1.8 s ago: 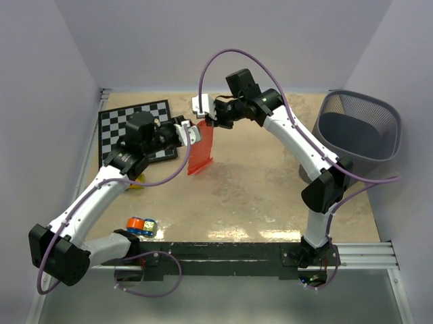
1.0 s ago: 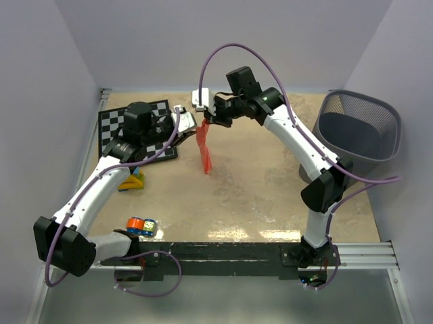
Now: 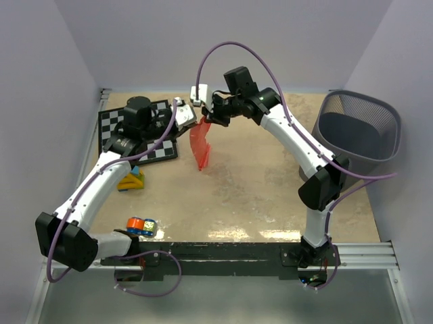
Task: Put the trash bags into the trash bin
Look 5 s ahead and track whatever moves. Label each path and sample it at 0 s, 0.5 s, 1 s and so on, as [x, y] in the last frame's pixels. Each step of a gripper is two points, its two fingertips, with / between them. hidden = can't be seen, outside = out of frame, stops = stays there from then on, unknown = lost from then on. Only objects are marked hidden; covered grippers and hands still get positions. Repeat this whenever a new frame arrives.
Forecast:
red plastic trash bag: [200, 143] [191, 140] [213, 144] [198, 146] [208, 139] [213, 137] [211, 139] [207, 133] [213, 130] [208, 139] [200, 130]
robot's left gripper: [197, 123]/[197, 123] [209, 117]/[209, 117] [211, 122]/[211, 122] [210, 113]/[210, 113] [209, 107]/[209, 107] [212, 103]/[212, 103] [215, 108]/[215, 108] [211, 109]/[211, 109] [208, 109]/[208, 109] [206, 101]/[206, 101] [209, 102]/[209, 102]
robot's right gripper: [205, 121]/[205, 121] [206, 123]/[206, 123] [210, 119]/[210, 119] [208, 120]/[208, 120] [209, 118]/[209, 118] [210, 121]/[210, 121] [213, 118]/[213, 118] [210, 112]/[210, 112] [209, 106]/[209, 106] [208, 113]/[208, 113] [209, 119]/[209, 119]

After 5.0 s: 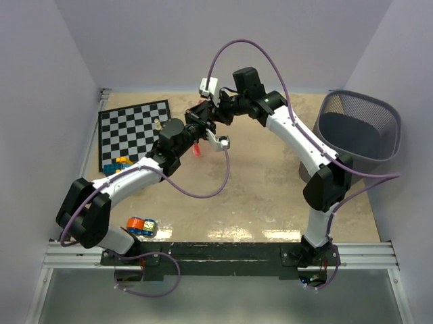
red plastic trash bag: [200, 129] [203, 133] [222, 132] [213, 130] [203, 129] [194, 138] [201, 144] [199, 138] [206, 135] [209, 134] [209, 131]
robot's left gripper: [208, 102]/[208, 102] [209, 99]/[209, 99] [209, 104]/[209, 104] [208, 102]/[208, 102] [212, 98]/[212, 98] [210, 104]/[210, 104] [211, 114]/[211, 114] [208, 114]/[208, 114] [207, 114]/[207, 114] [203, 111]/[203, 111] [205, 105]/[205, 105]
robot's right gripper: [208, 118]/[208, 118] [208, 118]/[208, 118] [211, 111]/[211, 111] [209, 108]/[209, 108] [209, 117]/[209, 117] [208, 119]/[208, 119] [211, 118]/[211, 118] [208, 118]/[208, 118] [209, 115]/[209, 115] [205, 114]/[205, 114] [204, 121]/[204, 121]

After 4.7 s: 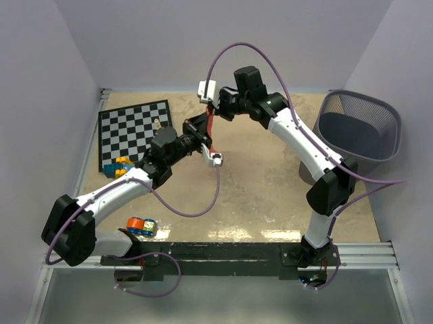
red plastic trash bag: [210, 133] [207, 129] [205, 126] [202, 122] [207, 133] [201, 133] [198, 130] [204, 131] [205, 134] [204, 134] [204, 130]
robot's left gripper: [208, 114]/[208, 114] [205, 112]/[205, 112] [203, 104]/[203, 104] [202, 105]/[202, 105] [203, 106]/[203, 106] [196, 103]/[196, 103] [195, 106]/[195, 106] [195, 108]/[196, 110] [196, 108]/[200, 117] [200, 113]/[205, 124] [198, 108]/[199, 109]
robot's right gripper: [208, 112]/[208, 112] [209, 104]/[209, 104] [203, 118]/[203, 118] [203, 113]/[203, 113] [203, 116]/[203, 116] [220, 117]/[224, 106] [211, 116]/[215, 101] [209, 110]/[209, 110] [207, 109]/[207, 109] stops

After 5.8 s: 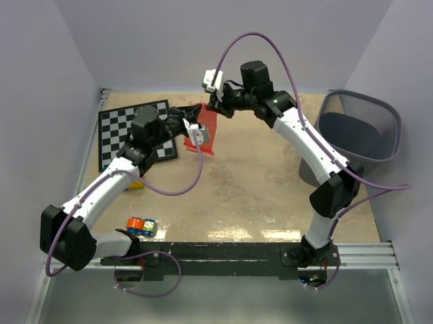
red plastic trash bag: [202, 130] [208, 133] [203, 146] [211, 135] [213, 138] [205, 139] [208, 139] [214, 133] [212, 134] [210, 135] [206, 136]
robot's left gripper: [202, 106]/[202, 106] [208, 113]/[208, 113] [205, 113]/[205, 113] [207, 108]/[207, 108] [205, 105]/[205, 105] [207, 102]/[207, 102] [210, 108]/[210, 108] [207, 107]/[207, 107] [204, 111]/[204, 111] [202, 109]/[202, 109] [205, 106]/[205, 106]

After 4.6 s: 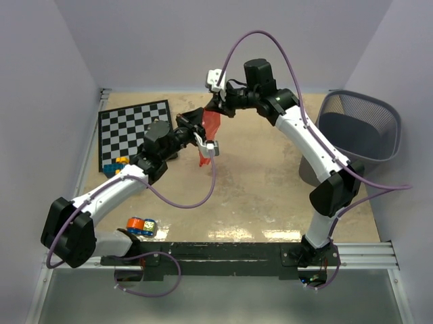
red plastic trash bag: [210, 135] [205, 136] [208, 133] [204, 135] [200, 124] [199, 119] [196, 122] [193, 126] [194, 133] [199, 137] [197, 134]
robot's left gripper: [203, 109]/[203, 109] [204, 106]/[204, 106] [203, 103]/[203, 103] [208, 103]/[208, 103] [203, 101]/[203, 101] [198, 95]/[198, 95] [197, 94]/[197, 94] [201, 98]/[201, 98] [198, 102]/[198, 102] [196, 103]/[196, 103] [194, 99]/[194, 99]
robot's right gripper: [206, 108]/[206, 108] [201, 114]/[201, 114] [202, 109]/[202, 109] [203, 103]/[203, 103] [202, 100]/[202, 100] [201, 102]/[201, 102] [196, 102]/[196, 102] [199, 104]/[199, 104] [198, 105]/[198, 105] [193, 116]/[193, 116] [200, 114]/[203, 102]

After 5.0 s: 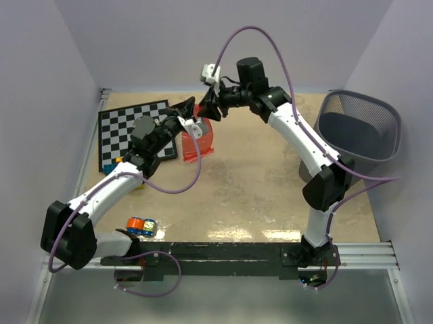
red plastic trash bag: [197, 134] [198, 130] [202, 134] [199, 133] [194, 133] [199, 131] [202, 128] [199, 128] [192, 128] [193, 123] [204, 118]
robot's left gripper: [194, 98]/[194, 98] [197, 114]/[197, 114] [198, 113]/[198, 113] [197, 110]/[197, 110] [184, 95]/[191, 103] [182, 100]/[190, 110] [190, 111]/[196, 122] [194, 107]/[195, 109] [188, 97]/[188, 97] stops
robot's right gripper: [199, 114]/[201, 104] [223, 92]/[227, 76] [204, 115]/[205, 98] [202, 115]/[202, 103] [201, 107]/[201, 107] [204, 107]/[204, 107] [206, 99]/[206, 99] stops

